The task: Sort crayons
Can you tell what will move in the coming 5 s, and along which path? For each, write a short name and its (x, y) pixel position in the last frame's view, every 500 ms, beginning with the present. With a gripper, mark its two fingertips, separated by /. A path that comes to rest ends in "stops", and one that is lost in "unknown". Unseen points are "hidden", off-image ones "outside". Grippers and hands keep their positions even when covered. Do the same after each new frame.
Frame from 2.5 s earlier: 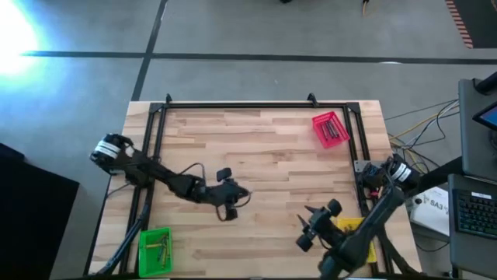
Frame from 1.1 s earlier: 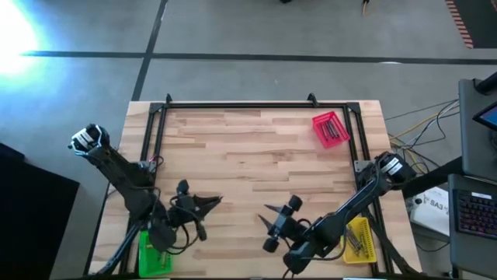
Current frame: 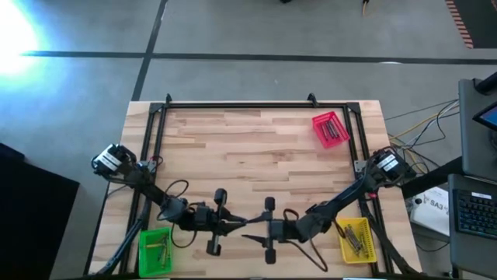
dark crayon: (245, 222) (245, 223) (245, 212) hidden hidden hidden hidden hidden (328, 130) stops
robot's left gripper: (246, 222)/(246, 222) (246, 222)/(246, 222) (247, 212)/(247, 214) (228, 191)/(231, 198) (221, 194)/(223, 198) (224, 198)/(225, 203) (218, 199)/(220, 203) (175, 228)/(176, 232) (151, 243)/(152, 247) (148, 246)/(149, 250) (159, 247)/(160, 251)
robot's right gripper: (242, 233)/(242, 222) (238, 228)/(238, 221) (239, 212)/(240, 211) (258, 189)/(258, 189) (317, 143)/(317, 143) (334, 129)/(335, 129) (326, 128)/(330, 126) (292, 146)/(295, 143) (289, 162)/(291, 159) stops

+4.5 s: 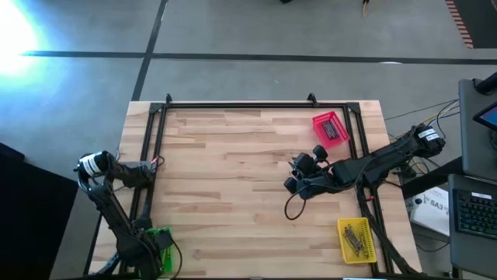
green plastic basket: (155, 252) (156, 252) (165, 249) (172, 247) stops
robot's left gripper: (148, 246)/(149, 250) (159, 247)/(160, 251) (199, 224)/(200, 229) (214, 177)/(216, 181) (222, 164)/(223, 168) (221, 154)/(222, 158) (205, 149)/(206, 153) (200, 150)/(201, 154) (192, 150)/(193, 153) stops
robot's right gripper: (289, 162)/(291, 159) (289, 162)/(291, 160) (270, 182)/(271, 179) (268, 189)/(268, 188) (272, 200)/(272, 200) (291, 181)/(291, 181) (306, 173)/(306, 173) (310, 169)/(310, 169) stops

